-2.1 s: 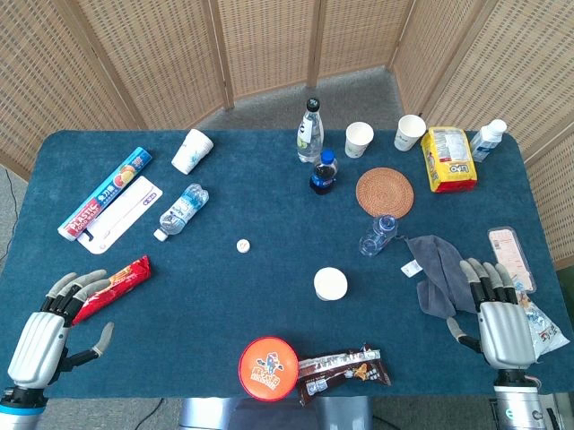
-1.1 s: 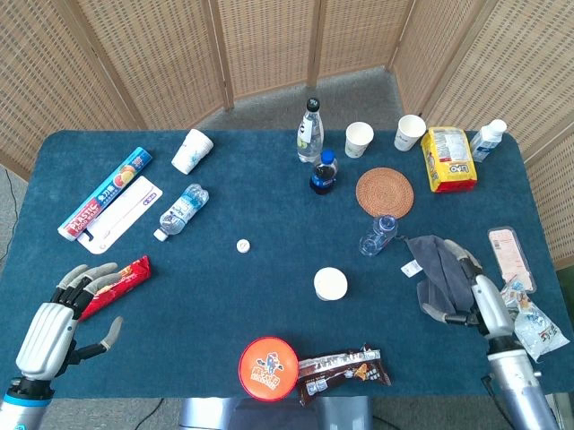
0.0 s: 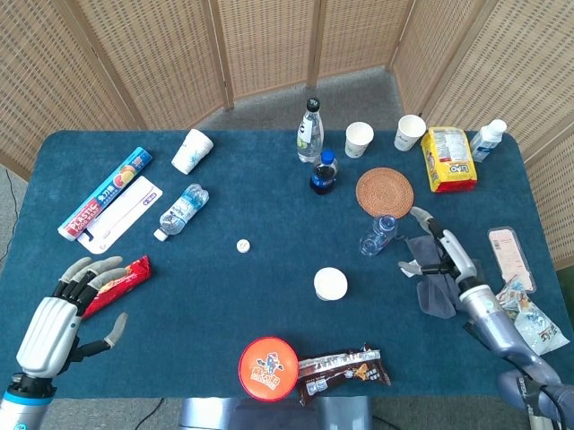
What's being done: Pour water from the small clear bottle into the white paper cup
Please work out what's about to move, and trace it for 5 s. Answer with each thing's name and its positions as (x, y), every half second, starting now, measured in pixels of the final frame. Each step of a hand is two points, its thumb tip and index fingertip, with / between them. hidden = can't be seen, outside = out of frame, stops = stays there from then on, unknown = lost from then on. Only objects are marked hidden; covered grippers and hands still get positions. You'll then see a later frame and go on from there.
small clear uncapped bottle: (378, 235) (378, 235) (378, 235) (379, 241) (385, 243) (389, 242) (389, 247) (385, 249) (384, 254) stops
left robot hand: (125, 314)/(126, 271) (120, 314)/(119, 272) (110, 314)/(109, 271) (101, 314)/(99, 272) (101, 311)/(98, 269) (104, 308)/(101, 265) stops
right robot hand: (399, 263)/(412, 209) (379, 255)/(390, 204) (363, 258)/(371, 207) (363, 249)/(375, 214) (369, 244)/(382, 218) (371, 248)/(382, 219) (369, 259)/(378, 228) (367, 260)/(373, 229) (373, 265)/(370, 234) (379, 269)/(370, 236) (376, 270)/(361, 241)

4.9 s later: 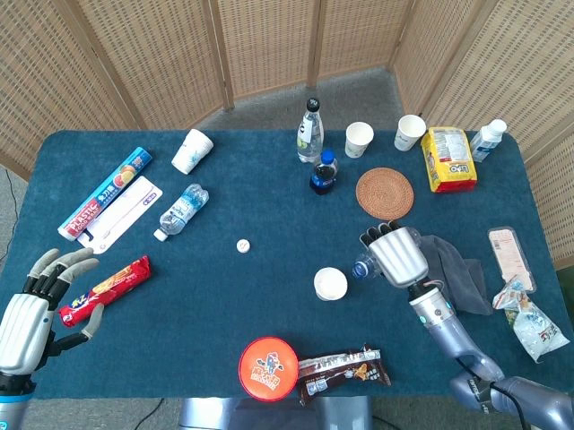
small clear uncapped bottle: (387, 254) (377, 256) (369, 249) (370, 242) (371, 236) (370, 236) (370, 234) (368, 239) (369, 242) (370, 245) (368, 248)
left robot hand: (100, 305)/(98, 262) (100, 304)/(98, 262) (100, 303)/(96, 261) (100, 302)/(96, 260) (100, 301)/(98, 258) (100, 300)/(98, 257) (104, 299)/(101, 257) (107, 299)/(104, 256) (109, 298)/(106, 256) stops
right robot hand: (378, 270)/(363, 240) (372, 272)/(350, 246) (365, 266)/(340, 242) (365, 259)/(340, 235) (367, 254)/(342, 228) (367, 254)/(341, 229) (367, 254)/(341, 228) (364, 258)/(338, 237) (364, 260)/(338, 239) (364, 262)/(341, 240) (364, 264)/(348, 232)

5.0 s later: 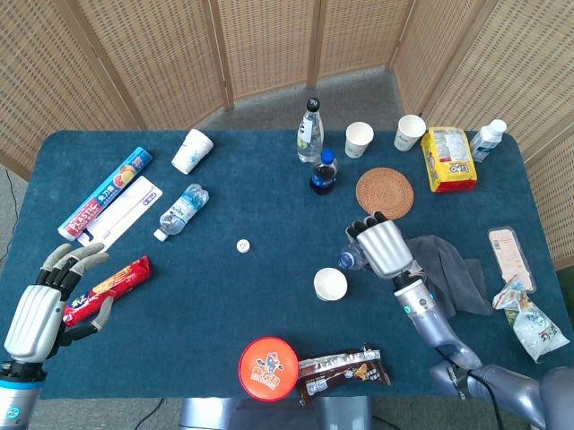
small clear uncapped bottle: (368, 248) (382, 238) (400, 228) (412, 222) (413, 220) (401, 217) (384, 222) (380, 228) (383, 234) (385, 238) (386, 240)
right robot hand: (364, 264)/(348, 232) (370, 254)/(371, 219) (383, 238)/(396, 205) (392, 228)/(409, 198) (393, 222)/(413, 193) (380, 218)/(403, 191) (363, 223)/(383, 196) (359, 230)/(377, 203) (362, 238)/(373, 212) (365, 243)/(372, 214) (370, 250)/(378, 205)

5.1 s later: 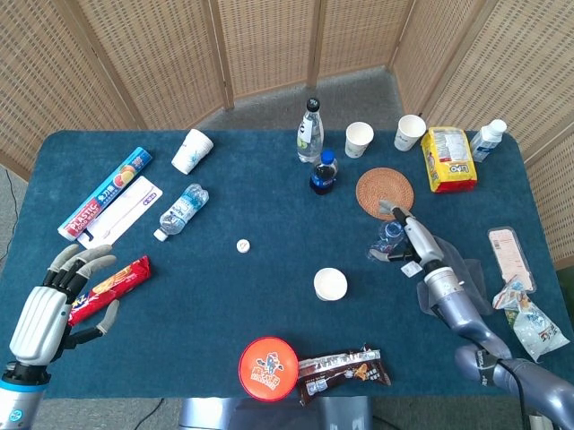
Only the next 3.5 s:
right robot hand: (370, 251)/(379, 203) (381, 256)/(385, 209) (396, 251)/(396, 205) (410, 250)/(411, 205) (429, 244)/(430, 200) (453, 240)/(454, 196) (477, 251)/(479, 210) (493, 272)/(498, 230)

